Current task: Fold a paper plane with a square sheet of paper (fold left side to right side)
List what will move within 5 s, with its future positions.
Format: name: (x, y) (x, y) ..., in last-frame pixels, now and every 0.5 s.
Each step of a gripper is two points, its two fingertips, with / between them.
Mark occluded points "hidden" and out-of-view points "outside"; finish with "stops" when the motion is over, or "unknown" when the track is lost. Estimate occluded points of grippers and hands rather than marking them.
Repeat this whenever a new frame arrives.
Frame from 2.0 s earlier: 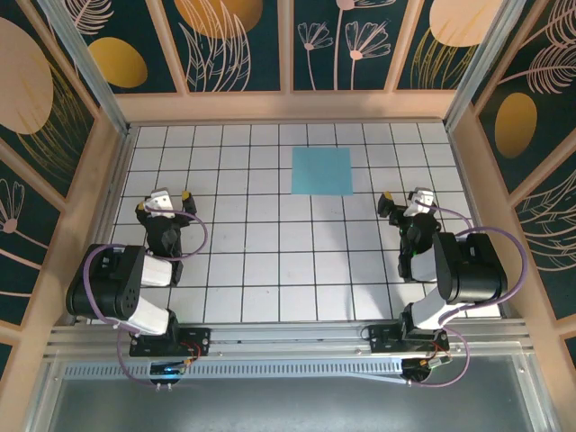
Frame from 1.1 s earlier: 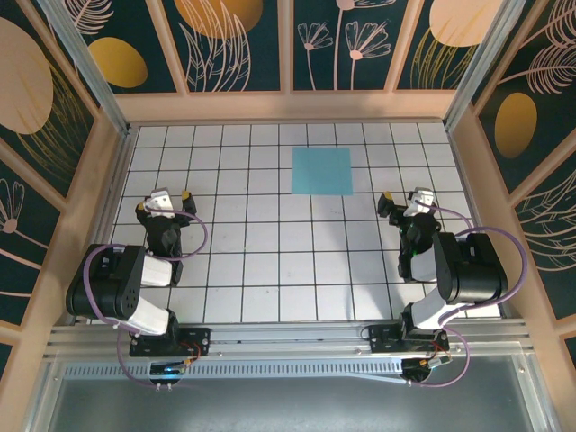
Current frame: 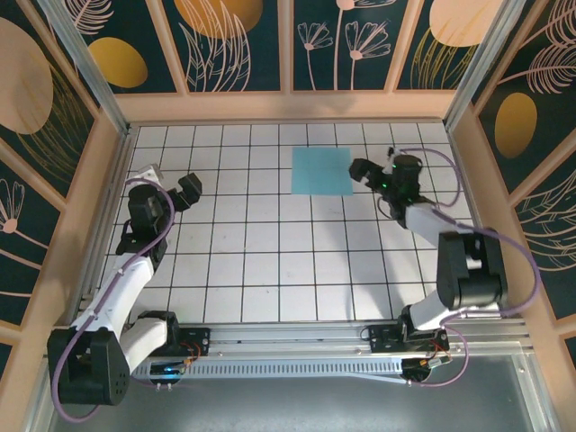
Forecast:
light blue paper sheet: (321, 171) (321, 171) (320, 171) (314, 194) (304, 224) (299, 232) (299, 232) (299, 232) (299, 232) (299, 232) (294, 234)
robot's left gripper: (163, 189)/(190, 176) (188, 196)/(213, 190) (191, 197)/(216, 193) (190, 197)/(215, 193) (189, 199)/(215, 194) (219, 223)/(233, 216) (259, 244)/(267, 241) (275, 240)/(280, 238) stops
robot's right gripper: (356, 165)/(379, 176) (309, 145)/(329, 157) (300, 158)/(320, 169) (295, 180)/(316, 190) (280, 216)/(301, 227) (284, 190)/(308, 198) (309, 203)/(335, 205) (305, 206)/(330, 207) (305, 211)/(329, 211) (299, 219)/(321, 217) (301, 225)/(312, 224)

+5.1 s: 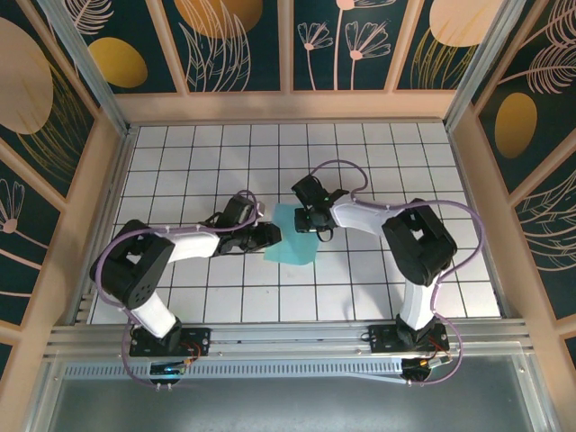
light blue paper sheet: (293, 234) (316, 212) (314, 192) (294, 193) (284, 196) (287, 199) (288, 202) (287, 216) (283, 236) (282, 239) (286, 239)
robot's left gripper: (272, 241)/(280, 238) (245, 209)/(260, 204) (255, 195)/(265, 199) (259, 187)/(265, 196) (260, 188)/(263, 196) (261, 192)/(262, 195) (264, 193)/(264, 193) (266, 215)/(266, 215) (261, 231)/(261, 231) (261, 230)/(263, 229) (267, 225)/(275, 222)
robot's right gripper: (302, 225)/(311, 225) (314, 207)/(318, 208) (311, 184)/(312, 183) (296, 185)/(296, 185) (289, 188)/(289, 187) (292, 188)/(293, 187) (302, 186)/(306, 185) (321, 201)/(329, 205) (319, 222)/(320, 222) (307, 234)/(307, 234) (306, 233)/(306, 233)

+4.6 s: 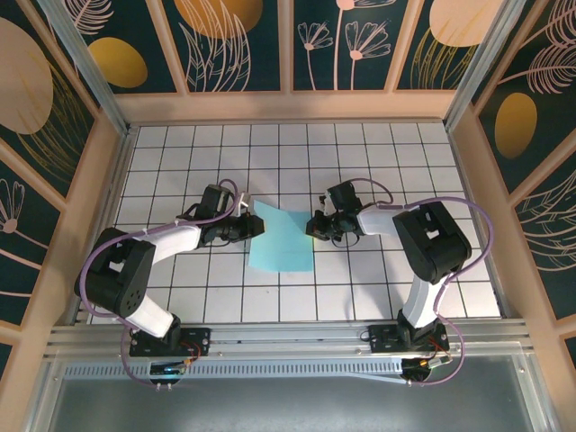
light blue paper sheet: (282, 239) (287, 239) (291, 239) stops
robot's left gripper: (261, 230)/(265, 229) (270, 227)/(278, 224) (282, 231)/(290, 228) (285, 230)/(287, 229) (287, 226)/(287, 226) (289, 228)/(289, 228) (283, 225)/(287, 223) (273, 228)/(284, 226) (276, 238)/(287, 235) stops

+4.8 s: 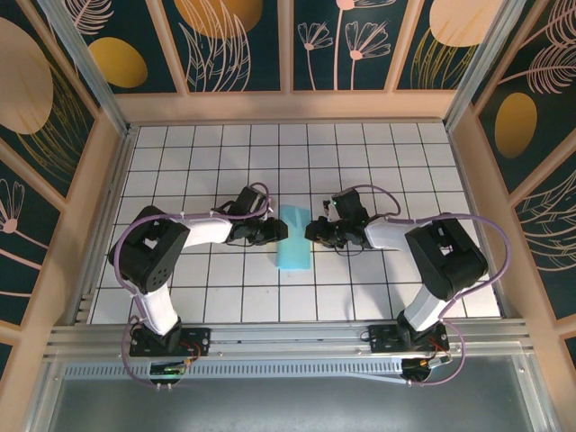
robot's left gripper: (278, 238)/(286, 236) (278, 238)/(287, 236) (279, 238)/(288, 236) (279, 239)/(288, 237) (279, 239)/(289, 237) (279, 239)/(289, 237) (279, 239)/(289, 237) (279, 239)/(289, 237) (279, 239)/(289, 237) (273, 227)/(287, 226) (293, 229)/(293, 229)
robot's right gripper: (306, 236)/(310, 239) (316, 227)/(323, 229) (317, 227)/(324, 230) (317, 227)/(324, 230) (317, 227)/(324, 230) (313, 232)/(319, 235) (313, 234)/(318, 236) (309, 238)/(309, 238) (305, 241)/(305, 241) stops

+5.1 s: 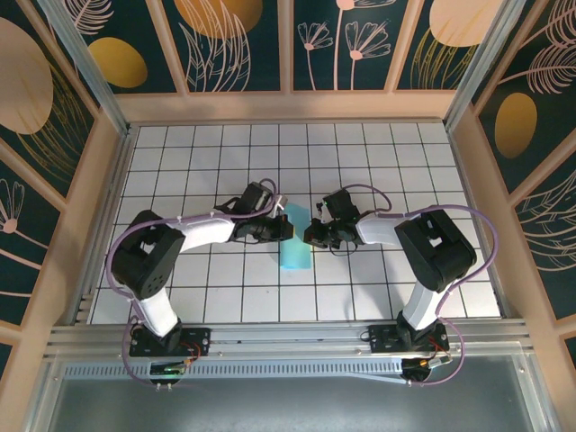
robot's left gripper: (293, 235)/(293, 235) (289, 244)/(289, 244) (285, 244)/(285, 244) (273, 239)/(273, 239) (292, 243)/(292, 243) (290, 246)/(290, 246) (291, 245)/(291, 245) (291, 245)/(291, 245) (287, 250)/(287, 250) (279, 262)/(279, 262) (286, 250)/(286, 250)
robot's right gripper: (305, 241)/(305, 241) (305, 241)/(305, 241) (305, 241)/(306, 241) (305, 241)/(305, 241) (305, 241)/(305, 241) (305, 241)/(305, 241) (301, 235)/(302, 235) (297, 233)/(297, 233) stops

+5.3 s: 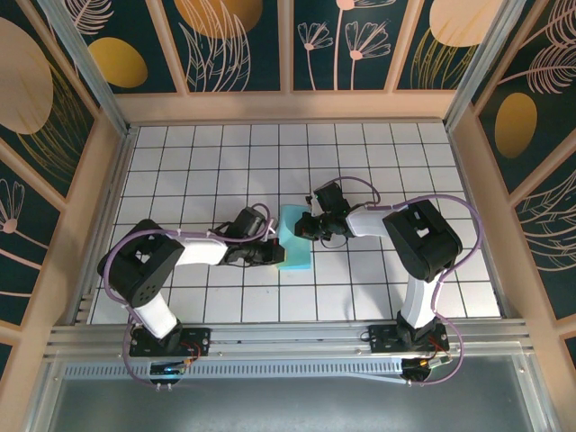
robot's left gripper: (284, 258)/(284, 258) (277, 270)/(277, 270) (278, 257)/(278, 257) (288, 250)/(288, 250) (288, 253)/(288, 253) (289, 253)/(289, 253) (289, 250)/(289, 250) (286, 242)/(286, 242) (283, 241)/(283, 241) (280, 237)/(280, 237) (273, 227)/(273, 227)
robot's right gripper: (296, 234)/(296, 234) (296, 234)/(296, 234) (296, 234)/(296, 234) (296, 234)/(296, 234) (297, 232)/(297, 232) (298, 250)/(298, 250) stops

